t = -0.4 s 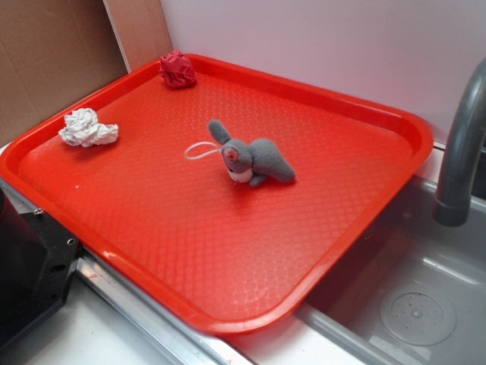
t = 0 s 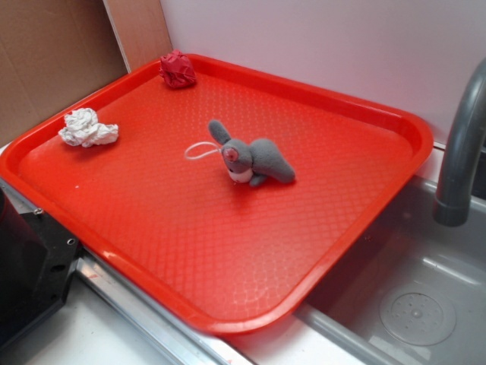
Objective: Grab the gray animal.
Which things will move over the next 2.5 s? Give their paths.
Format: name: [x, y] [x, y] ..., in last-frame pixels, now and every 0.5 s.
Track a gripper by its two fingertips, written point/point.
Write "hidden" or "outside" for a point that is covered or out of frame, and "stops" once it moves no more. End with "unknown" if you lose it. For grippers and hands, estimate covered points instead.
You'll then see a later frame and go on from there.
gray plush bunny: [251, 158] [251, 155] [250, 152] [249, 148] [236, 144] [219, 87]
robot's right gripper: outside [161, 52]/[201, 77] [214, 101]/[244, 130] [238, 134]/[266, 165] [242, 143]/[264, 167] [231, 90]/[254, 110]

